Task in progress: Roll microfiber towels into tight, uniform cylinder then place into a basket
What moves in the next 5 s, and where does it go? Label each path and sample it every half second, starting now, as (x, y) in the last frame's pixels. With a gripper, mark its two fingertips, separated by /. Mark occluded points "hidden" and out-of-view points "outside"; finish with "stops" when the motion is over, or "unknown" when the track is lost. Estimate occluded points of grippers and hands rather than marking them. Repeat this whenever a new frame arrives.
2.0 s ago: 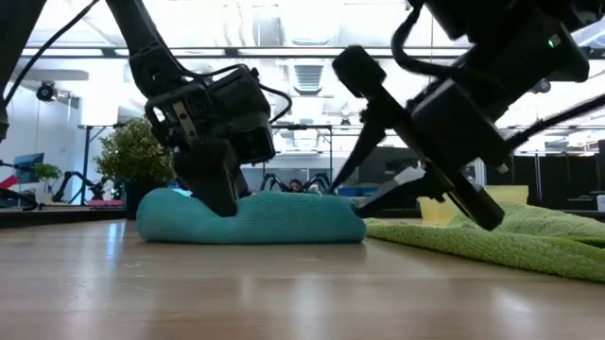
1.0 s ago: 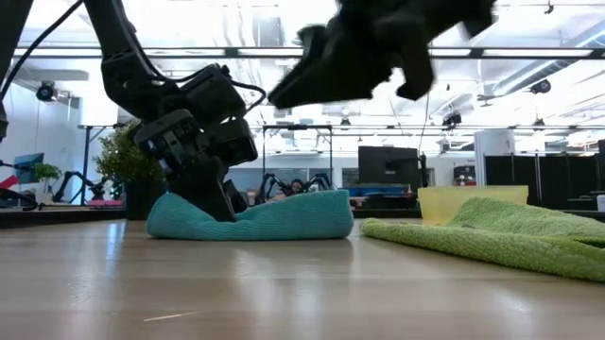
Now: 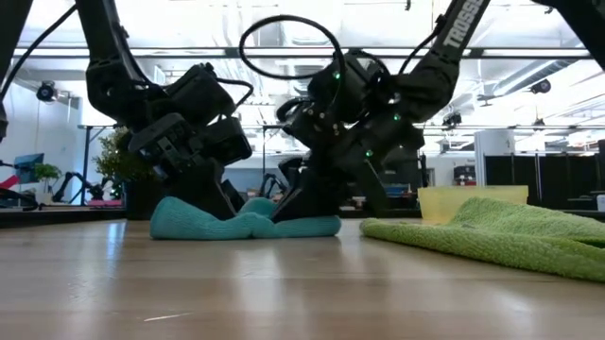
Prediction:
teal microfiber towel: (242, 223) (238, 225) (236, 226) (235, 225) (235, 225) (235, 225) (235, 225) (233, 223) (231, 225) (223, 227) (216, 227)
robot's left gripper: (219, 263)/(219, 263) (208, 246)/(208, 246) (173, 221)/(154, 222) (171, 153)/(149, 168) (171, 177)/(148, 205) (152, 188)/(126, 211) (169, 184)/(145, 209) (182, 190)/(158, 216) (155, 219)/(154, 220) (142, 229)/(141, 229) (132, 230)/(132, 230)
robot's right gripper: (273, 242)/(273, 242) (291, 248)/(291, 248) (289, 258)/(289, 258) (288, 257)/(288, 257) (289, 258)/(289, 258) (288, 257)/(288, 257) (288, 256)/(288, 256) (287, 256)/(287, 256) (286, 254)/(286, 254) (277, 229)/(277, 229) (275, 198)/(272, 200)

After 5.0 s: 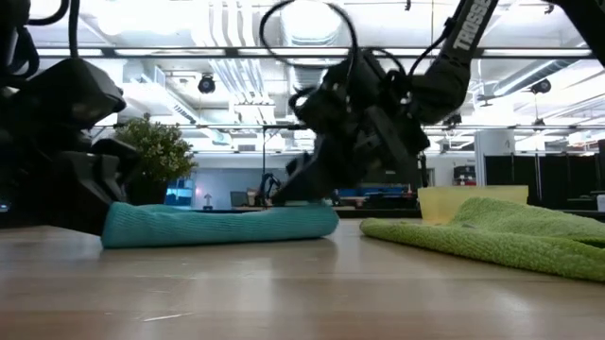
teal microfiber towel: (216, 227) (186, 219) (183, 222) (164, 220) (143, 219) (123, 221) (118, 206) (123, 223) (113, 216) stops
green microfiber towel: (506, 238) (506, 238) (506, 238) (505, 239) (503, 242) (500, 246) (495, 246) stops
robot's left gripper: (132, 230)/(132, 230) (120, 199)/(120, 199) (111, 205)/(111, 205) (86, 205)/(86, 205) (81, 195)/(81, 195) (48, 197)/(48, 197) outside outside outside outside outside
robot's right gripper: (275, 198)/(272, 200) (313, 191)/(295, 186) (332, 221)/(317, 205) (325, 214)/(309, 195) (296, 229)/(279, 211) (284, 236)/(279, 232) (251, 172)/(250, 172) (252, 239)/(252, 240) (238, 228)/(238, 228) (231, 239)/(231, 240) (228, 253)/(229, 254)

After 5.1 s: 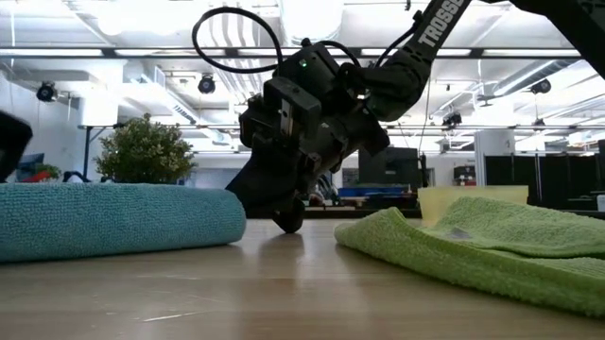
robot's left gripper: outside outside (41, 114)/outside (17, 109)/outside outside outside outside outside outside outside outside
robot's right gripper: (228, 253)/(229, 254) (229, 255)/(229, 255) (231, 259)/(231, 259) (235, 263)/(235, 264) (237, 266)/(237, 266) (238, 266)/(238, 267) (239, 267)/(239, 267) (238, 267)/(238, 267) (236, 257)/(236, 258) (256, 247)/(255, 247) (270, 239)/(270, 239)

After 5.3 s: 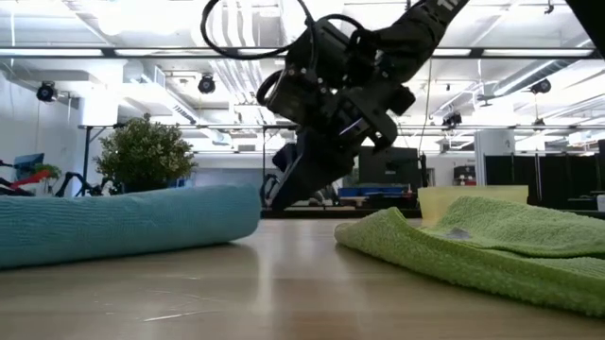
teal microfiber towel: (117, 225) (117, 225) (117, 223) (115, 220) (112, 218) (110, 214) (112, 217) (229, 206) (342, 165) (431, 155) (470, 170)
robot's left gripper: outside outside outside (26, 153)/(26, 153) (24, 183)/(24, 183) (20, 183)/(20, 183) (8, 187)/(5, 186) (9, 80)/outside (90, 105)/(82, 107) (112, 110)/(109, 116) (115, 105)/(112, 111)
robot's right gripper: (274, 209)/(273, 209) (273, 161)/(273, 161) (258, 146)/(255, 144) (238, 146)/(217, 123) (209, 237)/(179, 204) (183, 227)/(162, 203) (177, 230)/(172, 225) (259, 207)/(258, 206) (350, 160)/(350, 160) (443, 140)/(443, 139) (475, 165)/(475, 164)

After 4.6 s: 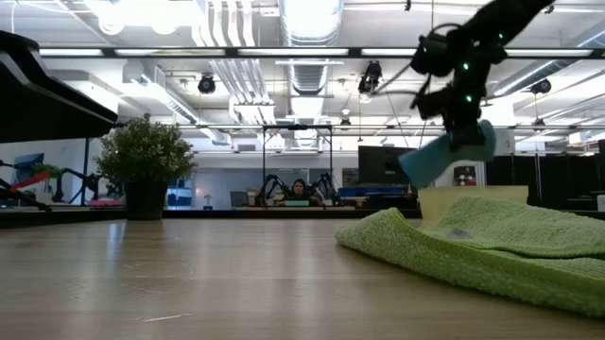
teal microfiber towel: (448, 154) (475, 174) (487, 191) (482, 195) (459, 196) (449, 199) (441, 199) (438, 196) (422, 194) (409, 197) (403, 189)
yellow plastic basket: (473, 206) (473, 206) (476, 204) (474, 205) (450, 205) (445, 204) (442, 203) (439, 199) (419, 200) (401, 202) (397, 203)
robot's left gripper: (114, 106)/(111, 113) (114, 105)/(112, 111) (114, 105)/(111, 111) (114, 101)/(110, 107) (114, 93)/(110, 98) (122, 76)/(119, 80) (196, 98)/(198, 111) (268, 121)/(269, 125) (307, 124)/(307, 124) (324, 107)/(324, 107) (344, 124)/(345, 125)
robot's right gripper: (452, 147)/(452, 146) (475, 170)/(475, 169) (491, 194)/(490, 194) (483, 203)/(483, 202) (456, 200)/(455, 199) (469, 223)/(467, 224) (425, 207)/(422, 209) (450, 217)/(443, 221) (423, 203)/(420, 206) (421, 229)/(419, 230) (399, 189)/(398, 190)

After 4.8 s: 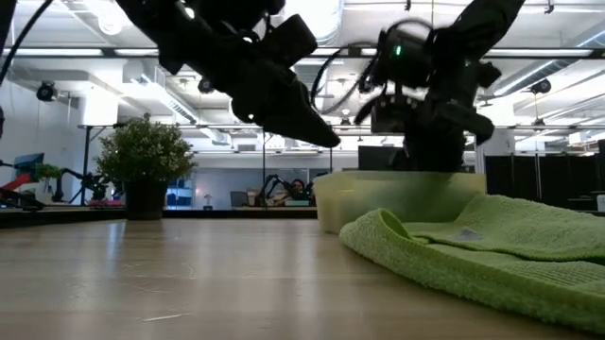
teal microfiber towel: (406, 197) (399, 177) (388, 154) (382, 135) (389, 142) (393, 161) (395, 161) (393, 161) (393, 174) (392, 188) (395, 200)
yellow plastic basket: (399, 203) (395, 203) (395, 203) (395, 203) (395, 203) (395, 203) (387, 203) (383, 203) (381, 203) (379, 204) (384, 204)
robot's left gripper: (336, 134)/(336, 135) (351, 131)/(354, 134) (357, 116)/(364, 120) (347, 116)/(358, 125) (346, 118)/(355, 129) (339, 150)/(341, 155) (338, 162)/(337, 162) (332, 166)/(331, 167) (314, 142)/(306, 143) (314, 162)/(306, 165) (325, 148)/(319, 150)
robot's right gripper: (410, 213)/(408, 214) (394, 180)/(393, 181) (380, 155)/(379, 156) (381, 124)/(380, 125) (398, 138)/(396, 139) (412, 171)/(409, 170) (427, 179)/(424, 179) (425, 176)/(422, 176) (435, 213)/(431, 213) (407, 194)/(404, 195) (417, 207)/(414, 208)

